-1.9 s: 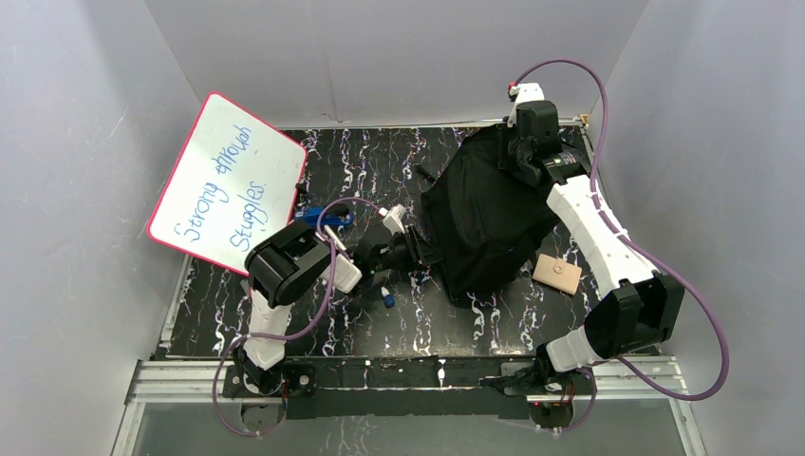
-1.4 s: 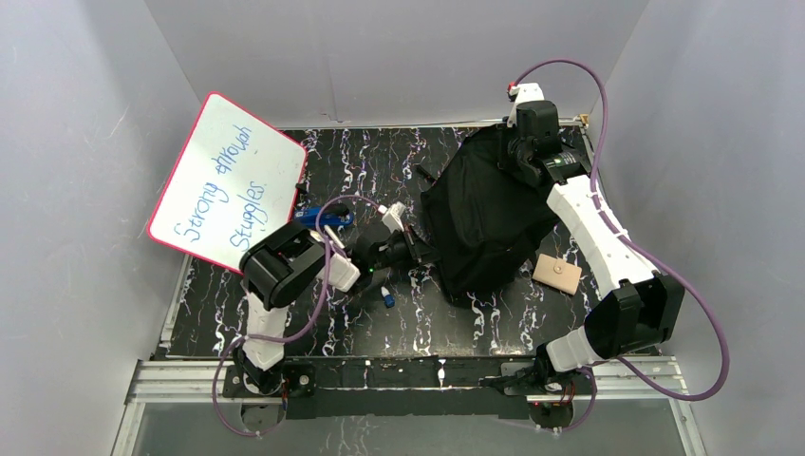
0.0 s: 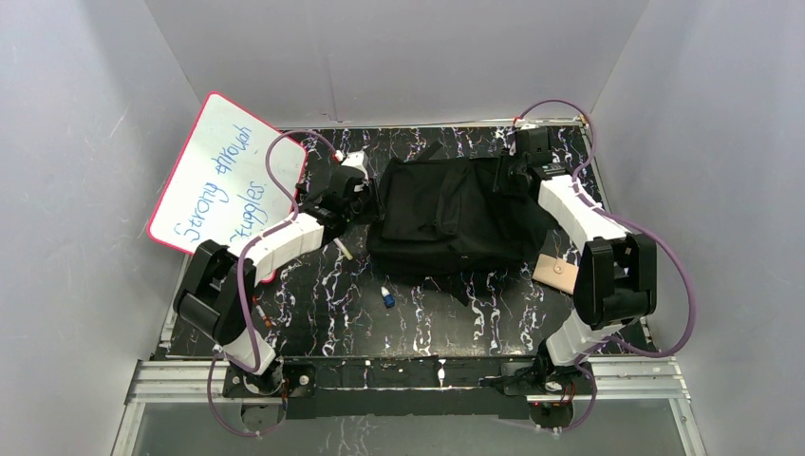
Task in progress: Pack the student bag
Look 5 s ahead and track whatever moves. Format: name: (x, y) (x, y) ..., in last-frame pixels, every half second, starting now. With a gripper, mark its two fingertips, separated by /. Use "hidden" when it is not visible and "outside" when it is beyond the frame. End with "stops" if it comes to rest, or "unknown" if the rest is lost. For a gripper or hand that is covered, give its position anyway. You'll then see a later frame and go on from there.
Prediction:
left gripper: (379, 217)/(379, 196) (370, 220)/(369, 200) (359, 223)/(358, 203) (350, 225)/(349, 207) (352, 228)/(350, 209) (354, 230)/(352, 211) (383, 221)/(386, 205) (431, 210)/(442, 199) (458, 215)/(469, 204) (485, 219)/(495, 210) (492, 220)/(502, 211)
right gripper: (496, 188)/(503, 193) (472, 179)/(482, 185) (445, 171)/(457, 176) (426, 174)/(437, 178) (449, 199)/(456, 202) (466, 209)/(471, 212) (480, 213)/(486, 216) (497, 214)/(502, 218) (501, 215)/(506, 218) stops

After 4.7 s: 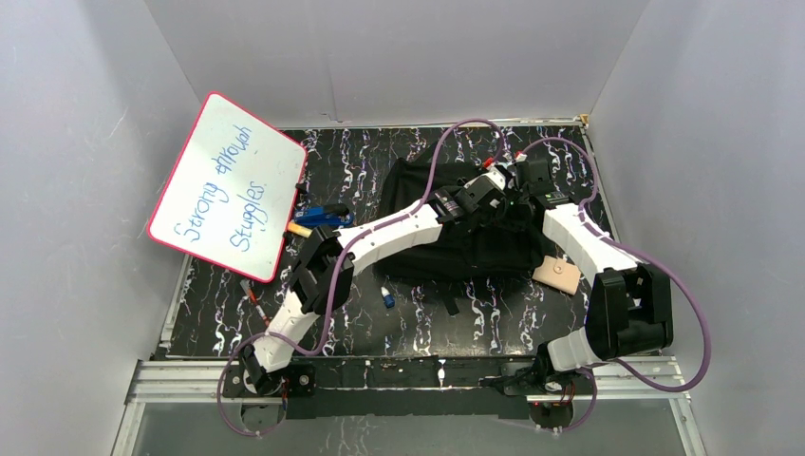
orange highlighter: (307, 233) (307, 233) (307, 233) (307, 233) (307, 233) (307, 233) (307, 233) (307, 233) (306, 232) (307, 232) (325, 230)
left gripper: (496, 220)/(506, 212) (490, 219)/(500, 211) (479, 217)/(487, 211) (473, 208)/(480, 204) (411, 208)/(424, 202) (293, 214)/(307, 208) (268, 219)/(283, 213) (269, 220)/(284, 214) (270, 220)/(285, 214) (274, 221)/(289, 215) (281, 216)/(294, 207)
right gripper: (507, 215)/(512, 219) (505, 219)/(510, 222) (492, 220)/(498, 225) (488, 213)/(496, 220) (453, 211)/(463, 220) (366, 219)/(375, 229) (318, 227)/(330, 240) (307, 231)/(315, 245) (309, 230)/(308, 240) (311, 229)/(308, 238) (331, 229)/(328, 237)

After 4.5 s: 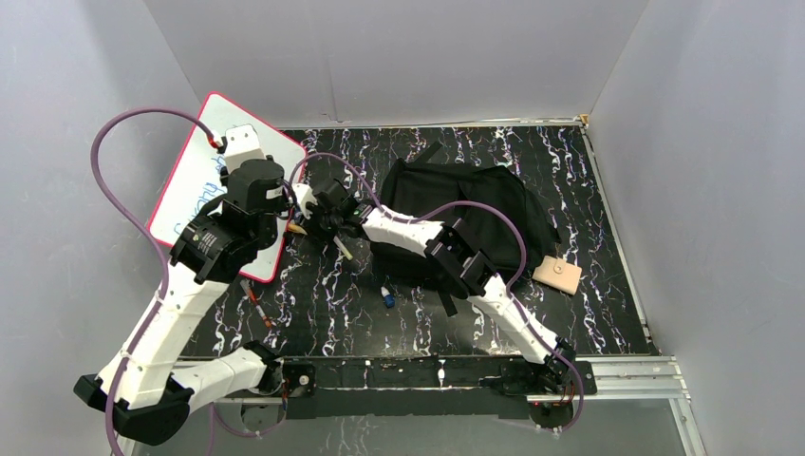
orange highlighter: (306, 232) (323, 230) (345, 226) (454, 196) (505, 182) (505, 187) (504, 191) (503, 191) (495, 198) (481, 208) (496, 205)
left gripper: (273, 222)/(288, 215) (280, 217)/(294, 208) (291, 211)/(304, 199) (369, 191)/(383, 182) (445, 194)/(459, 185) (459, 200)/(473, 191) (465, 209)/(478, 200) (469, 211)/(478, 205) (465, 209)/(471, 204) (450, 202)/(455, 199) (453, 205)/(458, 203)
right gripper: (309, 229)/(307, 238) (329, 229)/(326, 237) (354, 227)/(350, 235) (455, 200)/(457, 207) (503, 190)/(507, 196) (502, 194)/(506, 201) (502, 199)/(506, 205) (502, 199)/(506, 205) (495, 205)/(499, 212) (482, 213)/(487, 219) (496, 212)/(501, 218)

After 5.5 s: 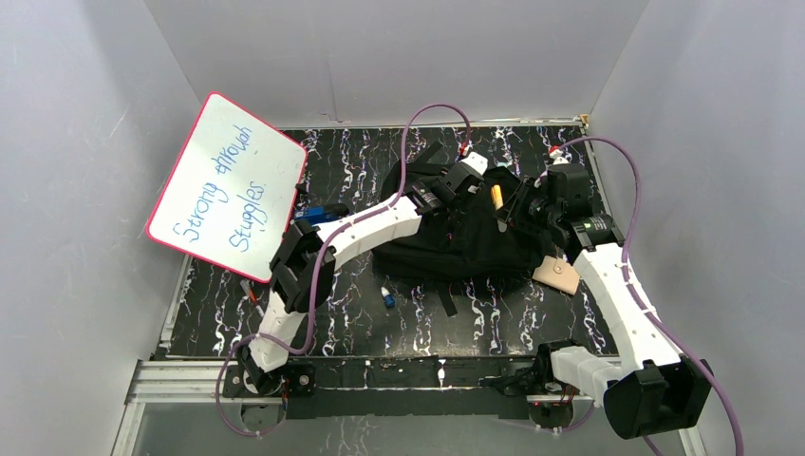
orange highlighter: (499, 208) (499, 210) (498, 211) (483, 214) (467, 220) (461, 218) (456, 217) (453, 217) (450, 218) stops
left gripper: (458, 212)/(463, 209) (462, 214)/(467, 212) (463, 215)/(468, 212) (458, 215)/(463, 212) (444, 220)/(449, 218) (444, 220)/(449, 217) (444, 219)/(449, 216) (443, 216)/(448, 214) (442, 213)/(447, 211) (441, 212)/(447, 209) (433, 206)/(442, 203)
right gripper: (498, 214)/(503, 220) (498, 215)/(503, 222) (497, 216)/(502, 222) (485, 219)/(490, 225) (471, 222)/(475, 228) (465, 218)/(469, 225) (461, 215)/(464, 222) (461, 213)/(466, 221) (462, 212)/(467, 221) (464, 211)/(470, 222) (466, 214)/(476, 225)

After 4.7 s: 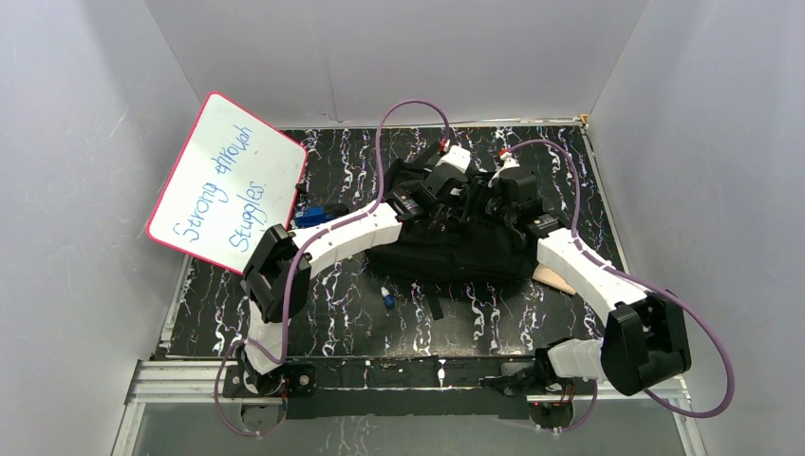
white and yellow pen: (338, 243) (338, 243) (338, 243) (338, 243) (338, 243) (338, 245) (337, 250) (368, 219) (404, 224) (409, 224) (415, 223)
left gripper: (441, 212)/(447, 209) (429, 203)/(440, 200) (349, 223)/(361, 214) (337, 238)/(352, 232) (328, 243)/(342, 233) (332, 245)/(340, 238) (333, 250)/(339, 246) (368, 221)/(369, 216) (403, 227)/(405, 222) (407, 228)/(409, 221) (411, 229)/(413, 220)
right gripper: (464, 212)/(472, 223) (467, 215)/(478, 225) (468, 218)/(479, 229) (469, 223)/(482, 234) (472, 226)/(483, 237) (472, 227)/(483, 238) (471, 226)/(482, 238) (443, 210)/(464, 228) (419, 210)/(443, 238) (419, 211)/(439, 234) (420, 212)/(436, 231)

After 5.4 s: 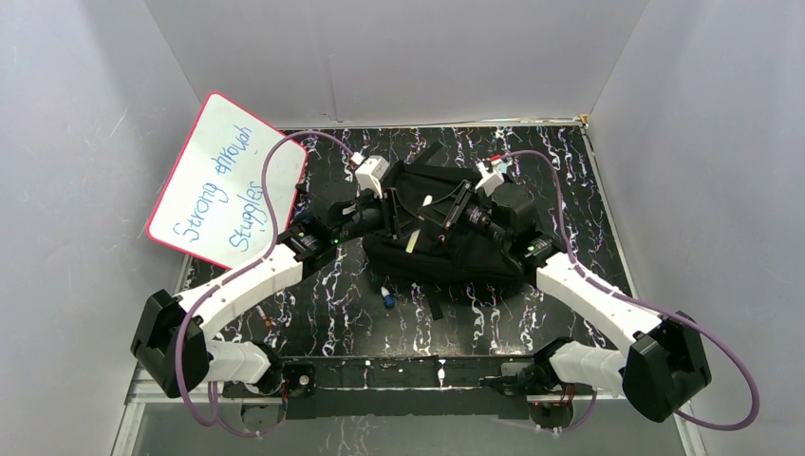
white and yellow pen: (419, 223) (474, 221) (510, 227) (512, 228) (511, 229) (505, 230) (491, 224) (479, 213) (472, 207) (464, 209) (455, 214)
left gripper: (414, 231)/(416, 219) (416, 222)/(431, 207) (434, 215)/(443, 202) (444, 213)/(454, 201) (452, 212)/(460, 204) (456, 212)/(461, 207) (454, 209)/(459, 205) (453, 209)/(458, 205) stops
right gripper: (420, 213)/(433, 228) (478, 211)/(485, 220) (515, 220)/(520, 227) (517, 220)/(522, 228) (516, 222)/(521, 229) (510, 222)/(515, 230) (496, 216)/(501, 223) (484, 206)/(489, 213) (476, 199)/(481, 207) (467, 202)/(472, 210) (458, 208)/(463, 215)

